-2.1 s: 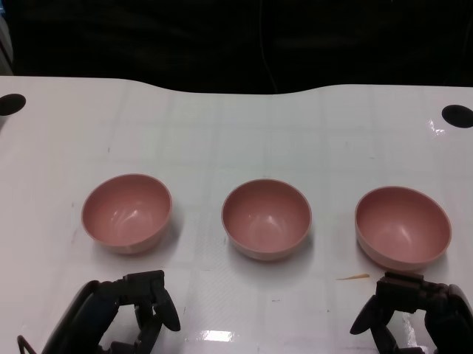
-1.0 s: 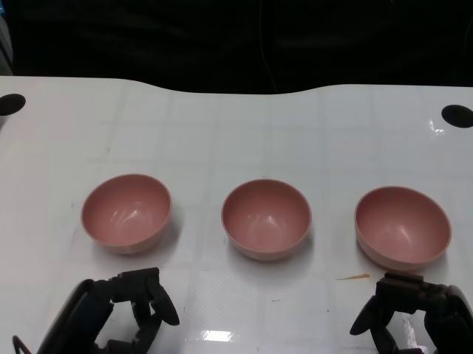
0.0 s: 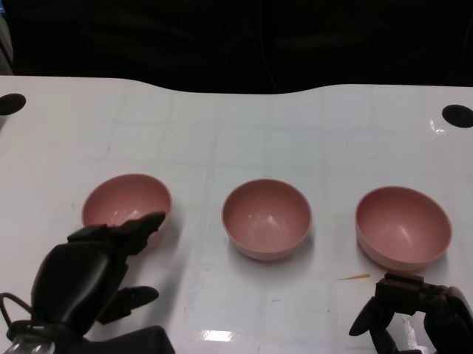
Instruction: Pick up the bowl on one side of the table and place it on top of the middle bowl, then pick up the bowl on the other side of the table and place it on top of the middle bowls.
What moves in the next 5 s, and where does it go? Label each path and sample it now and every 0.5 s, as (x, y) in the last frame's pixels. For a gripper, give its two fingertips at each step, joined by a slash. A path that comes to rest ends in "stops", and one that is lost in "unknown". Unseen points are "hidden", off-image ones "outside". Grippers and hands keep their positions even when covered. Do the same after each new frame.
pink bowl: (126, 214) (128, 212) (129, 211) (130, 209) (145, 182) (182, 164) (240, 172) (276, 202) (271, 212) (266, 215) (265, 215)
left gripper: (158, 294)/(164, 214) (158, 280)/(160, 220) (158, 266)/(156, 226) (157, 252)/(152, 232) (169, 225)/(162, 207) (201, 210)/(195, 193) (246, 222)/(246, 202) (273, 251)/(280, 228) (268, 258)/(289, 221) (264, 260)/(304, 187) (264, 285)/(296, 197)
right gripper: (372, 325)/(350, 335) (371, 325)/(349, 335) (370, 325)/(347, 335) (369, 325)/(346, 336) (368, 327)/(344, 337) (367, 327)/(343, 337) (366, 326)/(342, 336) (364, 325)/(341, 335) stops

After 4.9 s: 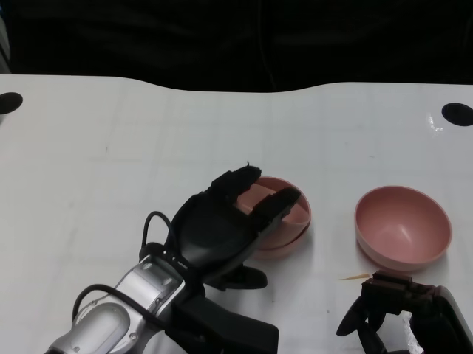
pink bowl: (403, 229) (403, 229) (403, 229) (403, 229) (403, 229) (403, 229) (403, 229) (403, 229) (404, 230) (400, 221) (384, 196)
left gripper: (267, 280)/(299, 192) (253, 303)/(282, 216) (254, 301)/(282, 213) (240, 286)/(260, 203) (206, 288)/(225, 250) (178, 306)/(198, 293) (151, 323)/(171, 337) (157, 320)/(176, 334) (158, 320)/(177, 335) stops
right gripper: (361, 323)/(338, 334) (361, 324)/(338, 336) (361, 324)/(338, 336) (363, 324)/(339, 335) (366, 321)/(344, 322) (377, 305)/(360, 274) (387, 289)/(377, 226) (390, 292)/(383, 212) (385, 287)/(375, 232) (382, 273)/(378, 249) (367, 247)/(364, 228)

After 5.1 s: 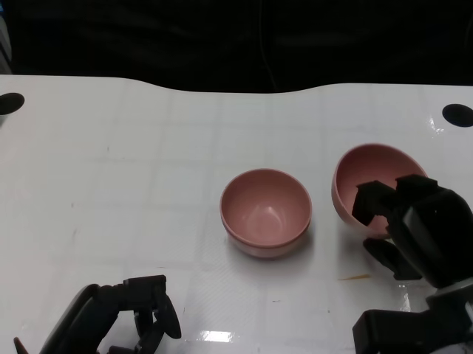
pink bowl: (381, 191) (329, 173) (295, 181) (273, 188) (257, 186) (265, 195) (275, 205) (266, 206) (267, 206) (267, 203) (267, 201)
left gripper: (159, 323)/(179, 338) (161, 325)/(181, 341) (163, 329)/(183, 344) (166, 333)/(186, 348) stops
right gripper: (364, 242)/(361, 223) (317, 227)/(314, 211) (286, 235)/(284, 220) (271, 240)/(263, 225) (262, 236)/(239, 199) (274, 241)/(246, 194) (288, 250)/(257, 193) (288, 263)/(255, 188) (292, 279)/(257, 196) (299, 294)/(263, 211) (298, 290)/(268, 203)

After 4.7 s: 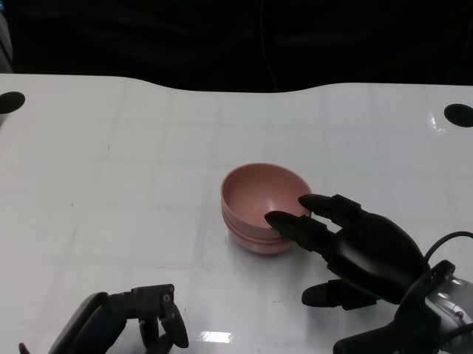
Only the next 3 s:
left gripper: (167, 333)/(186, 347) (167, 333)/(186, 347) (166, 331)/(184, 345) (164, 330)/(182, 343) (162, 326)/(179, 337) (159, 321)/(175, 331) (157, 317)/(172, 326)
right gripper: (302, 297)/(265, 216) (296, 285)/(271, 194) (327, 300)/(301, 249) (357, 316)/(332, 303) (367, 318)/(342, 317) (370, 316)/(348, 320) (373, 315)/(353, 323)

